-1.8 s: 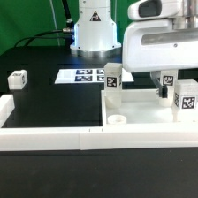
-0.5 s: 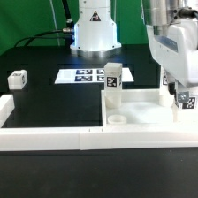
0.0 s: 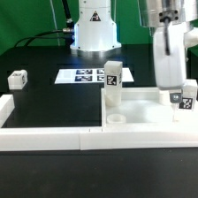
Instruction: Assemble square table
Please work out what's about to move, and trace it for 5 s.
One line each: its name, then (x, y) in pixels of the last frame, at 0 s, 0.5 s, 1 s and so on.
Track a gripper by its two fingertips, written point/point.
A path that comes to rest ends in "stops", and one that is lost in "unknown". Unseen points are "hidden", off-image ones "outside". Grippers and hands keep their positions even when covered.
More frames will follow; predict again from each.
gripper: (177, 93)/(177, 100) (179, 93)/(175, 101) (176, 87)/(172, 101) (160, 68)/(160, 77) (143, 67)/(149, 74) (67, 54)/(84, 53) (52, 60)/(83, 56) (0, 74)/(29, 70) outside/(5, 70) outside/(26, 75) outside/(25, 76)

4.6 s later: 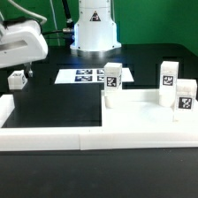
white tagged table leg: (18, 80) (18, 80) (18, 80) (18, 80) (20, 79) (21, 79) (20, 76) (18, 70) (20, 64) (27, 61) (39, 67)
gripper: outside/(26, 77) outside/(20, 73) outside/(19, 74) (3, 84)/(29, 80) (9, 84)/(29, 81) (13, 83)/(25, 82) (13, 83)/(25, 82) (12, 78)/(24, 75) (8, 73)/(21, 70) (16, 62)/(30, 58) (36, 63)/(51, 61)

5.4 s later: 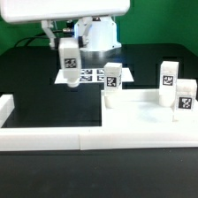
white tagged table leg: (71, 62) (69, 66) (117, 74) (117, 78) (110, 85) (113, 91) (115, 96) (116, 99) stops
gripper: (63, 49)/(80, 47) (52, 50)/(70, 50) (116, 60)/(135, 58) (106, 64)/(125, 63) (101, 68)/(120, 68) (104, 74)/(122, 73) (106, 80)/(125, 80) (109, 84)/(127, 84) (107, 84)/(129, 84) (98, 84)/(138, 85) (99, 75)/(141, 73)

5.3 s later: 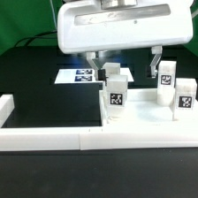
white tagged table leg: (117, 99) (117, 99) (113, 99) (115, 99) (117, 100) (116, 100) (118, 100) (120, 100) (118, 100) stops
gripper: (105, 81)/(146, 79) (92, 91)/(130, 90) (103, 91)/(119, 92) (106, 90)/(118, 94) (111, 90)/(112, 97) (112, 90)/(137, 99) (103, 93)/(141, 95) (112, 94)/(129, 96) (114, 94)/(125, 99) (117, 95)/(119, 101) (108, 93)/(129, 103)

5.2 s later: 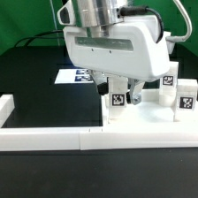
gripper: (105, 94)/(131, 102) (103, 96)/(140, 98) (112, 97)/(127, 99) (119, 97)/(122, 103) (120, 96)/(121, 106) (109, 98)/(136, 104) (102, 99)/(138, 100) (109, 100)/(124, 102) (115, 99)/(118, 105) (117, 97)/(117, 106) (106, 98)/(130, 104)

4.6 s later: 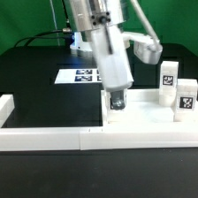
gripper: (113, 97)/(119, 106) (104, 98)/(131, 104) (108, 101)/(138, 102) (111, 101)/(124, 103) (116, 100)/(117, 106) (117, 98)/(117, 108) (111, 98)/(138, 102) (105, 105)/(143, 103) (103, 107)/(134, 104) (108, 106)/(123, 106) (116, 104)/(122, 110)

